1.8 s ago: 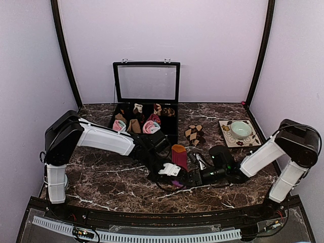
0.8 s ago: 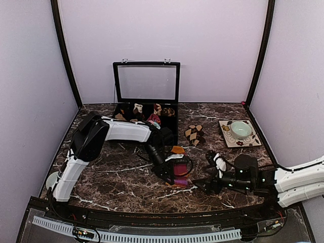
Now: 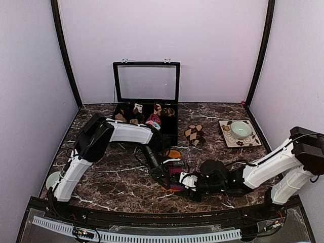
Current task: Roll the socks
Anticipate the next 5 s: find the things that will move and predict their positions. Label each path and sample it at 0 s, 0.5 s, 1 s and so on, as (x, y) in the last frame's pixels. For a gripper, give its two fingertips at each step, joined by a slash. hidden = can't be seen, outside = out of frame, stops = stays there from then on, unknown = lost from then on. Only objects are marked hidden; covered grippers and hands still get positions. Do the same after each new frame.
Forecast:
left gripper: (166, 189)/(169, 187) (166, 189)/(168, 187) (159, 183)/(162, 181) (153, 178)/(157, 174) (157, 186)/(167, 177) (165, 182)/(169, 179) (166, 180)/(169, 177) (167, 179)/(169, 176) (167, 179)/(169, 176) (162, 178)/(166, 175) (155, 179)/(159, 173)
right gripper: (178, 186)/(185, 195) (173, 187)/(177, 192) (172, 185)/(174, 188) (172, 182)/(174, 185) (174, 181)/(176, 183) (176, 180)/(177, 183) (185, 180)/(189, 184) (185, 179)/(192, 184) (177, 179)/(182, 183) (172, 179)/(174, 182) (171, 178)/(173, 181)

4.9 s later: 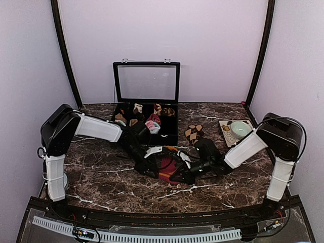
magenta and orange socks: (170, 166) (177, 166) stops
left gripper: (155, 178)/(159, 173) (154, 185)/(160, 175) (165, 189)/(171, 178) (169, 188)/(173, 179) (169, 187)/(173, 180) (169, 184)/(172, 179) (169, 181)/(173, 177) (170, 181)/(173, 178) (170, 180)/(173, 177) stops
right gripper: (170, 177)/(171, 180) (179, 179)/(180, 182) (180, 180)/(181, 183) (180, 180)/(181, 183) (180, 180)/(181, 183) (179, 180)/(180, 183) (177, 180)/(179, 183) (177, 180)/(179, 183) (180, 177)/(184, 181) (187, 170)/(195, 177) (194, 165)/(204, 175)

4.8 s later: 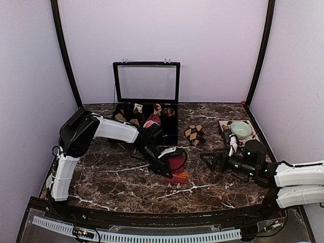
left gripper: (170, 178)/(173, 176) (170, 177)/(173, 175) (170, 177)/(172, 175) (168, 177)/(171, 175) (159, 176)/(162, 173) (153, 175)/(156, 170) (162, 187)/(169, 174) (167, 184)/(171, 177) (169, 182)/(172, 177) stops
right gripper: (200, 155)/(210, 169) (186, 177)/(196, 184) (177, 174)/(186, 182) (175, 176)/(179, 180) (173, 175)/(175, 179) (172, 176)/(174, 179) (173, 180)/(175, 182) (175, 179)/(177, 182) (175, 179)/(177, 182) (176, 174)/(179, 179) (188, 169)/(196, 176)

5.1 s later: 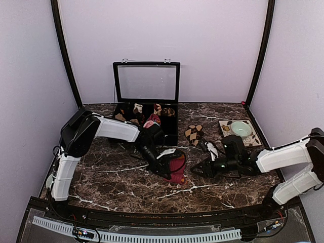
magenta and orange socks: (177, 169) (177, 169) (177, 169) (177, 169) (176, 170) (176, 170) (172, 169) (168, 167) (167, 170) (166, 173) (166, 174)
left gripper: (169, 179)/(171, 177) (169, 179)/(172, 177) (169, 178)/(172, 176) (169, 178)/(172, 176) (169, 178)/(171, 176) (168, 178)/(171, 176) (162, 179)/(166, 176) (146, 180)/(151, 177) (147, 182)/(152, 174) (149, 185)/(154, 173) (156, 191)/(162, 181)
right gripper: (190, 169)/(199, 175) (193, 162)/(205, 175) (186, 168)/(189, 180) (179, 173)/(180, 184) (176, 175)/(177, 185) (175, 176)/(176, 184) (171, 178)/(173, 181) (167, 177)/(169, 180) (167, 180)/(169, 182) stops

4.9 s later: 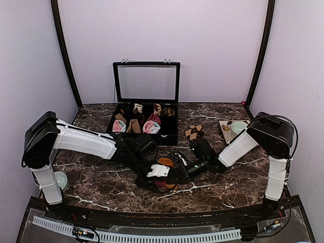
magenta and orange socks: (166, 174) (167, 173) (168, 170) (169, 170) (165, 170) (163, 169) (161, 169) stops
left gripper: (155, 192)/(162, 181) (159, 183)/(164, 179) (164, 178)/(167, 175) (165, 177)/(168, 175) (161, 176)/(164, 174) (159, 176)/(162, 174) (158, 176)/(160, 174) (153, 176)/(156, 174) (149, 168)/(152, 166) (157, 174)/(161, 170) (153, 164)/(157, 161)
right gripper: (167, 181)/(168, 184) (167, 180)/(168, 183) (170, 172)/(176, 178) (180, 171)/(188, 178) (188, 164)/(199, 177) (173, 168)/(176, 178) (166, 173)/(167, 178) (163, 176)/(165, 179) (161, 181)/(163, 184) (161, 183)/(163, 186) (160, 181)/(162, 184)

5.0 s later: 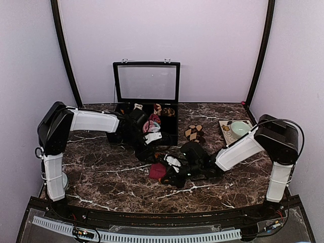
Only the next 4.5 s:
left gripper: (152, 162)/(156, 159) (144, 167)/(149, 157) (151, 177)/(157, 165) (153, 177)/(158, 167) (154, 176)/(159, 170) (155, 177)/(158, 173) (155, 180)/(158, 176) (154, 182)/(157, 178) stops
right gripper: (160, 180)/(162, 183) (159, 179)/(161, 182) (161, 176)/(163, 179) (162, 176)/(164, 179) (163, 175)/(166, 179) (163, 169)/(166, 174) (160, 159)/(164, 166) (167, 160)/(171, 164) (173, 172)/(182, 177) (176, 176)/(188, 185)

